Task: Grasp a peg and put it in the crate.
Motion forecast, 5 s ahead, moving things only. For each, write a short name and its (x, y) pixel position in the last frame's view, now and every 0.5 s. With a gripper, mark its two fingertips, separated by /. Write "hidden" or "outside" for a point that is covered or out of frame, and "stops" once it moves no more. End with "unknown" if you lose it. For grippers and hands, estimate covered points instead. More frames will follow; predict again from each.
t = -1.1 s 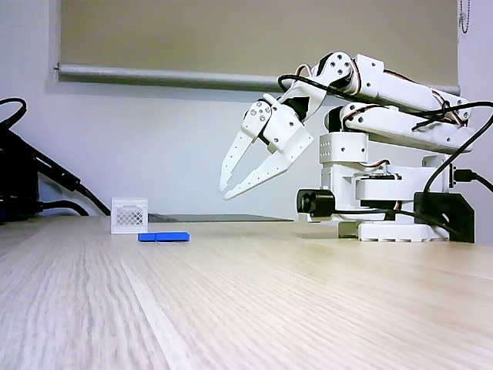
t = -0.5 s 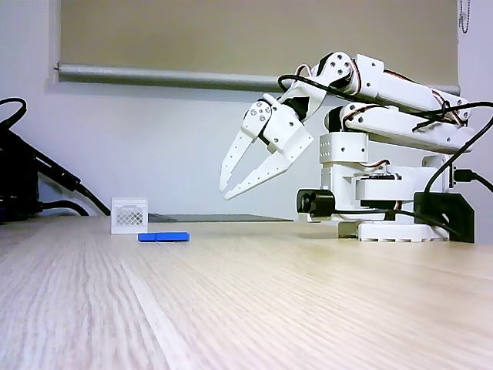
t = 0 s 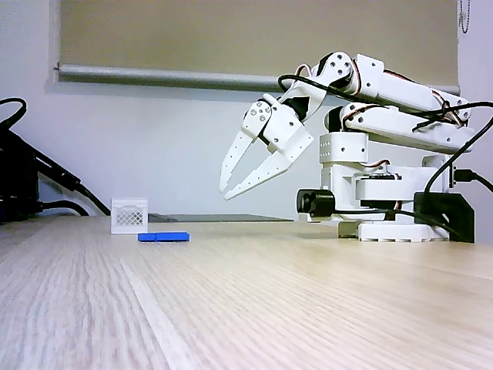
gripper: (224, 192)/(224, 192) (224, 192)/(224, 192) (224, 192)/(224, 192) (224, 192)/(224, 192) (224, 192)/(224, 192) (224, 192)/(224, 192) (224, 192)/(224, 192) (224, 192)/(224, 192) (245, 209)/(244, 209) (188, 196)/(188, 196) (170, 224)/(170, 224)

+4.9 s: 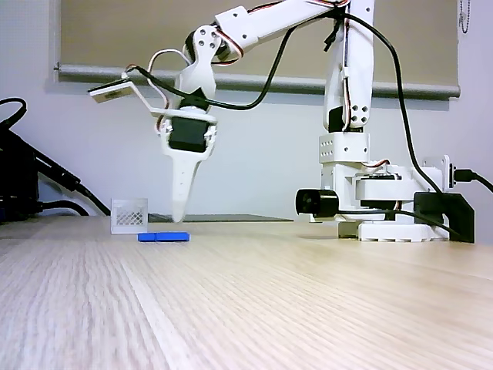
blue clothes peg: (163, 237) (163, 237) (163, 237) (128, 207) (116, 162) (116, 170) (123, 189) (133, 205) (136, 211) stops
gripper: (176, 221)/(176, 221) (156, 231)/(151, 231) (166, 240)/(162, 241) (143, 219)/(142, 218) (111, 157)/(108, 156) (120, 178)/(117, 177) (121, 177)/(119, 176) (124, 182)/(116, 179) (108, 152)/(108, 152) (193, 153)/(193, 153) (227, 177)/(226, 177)

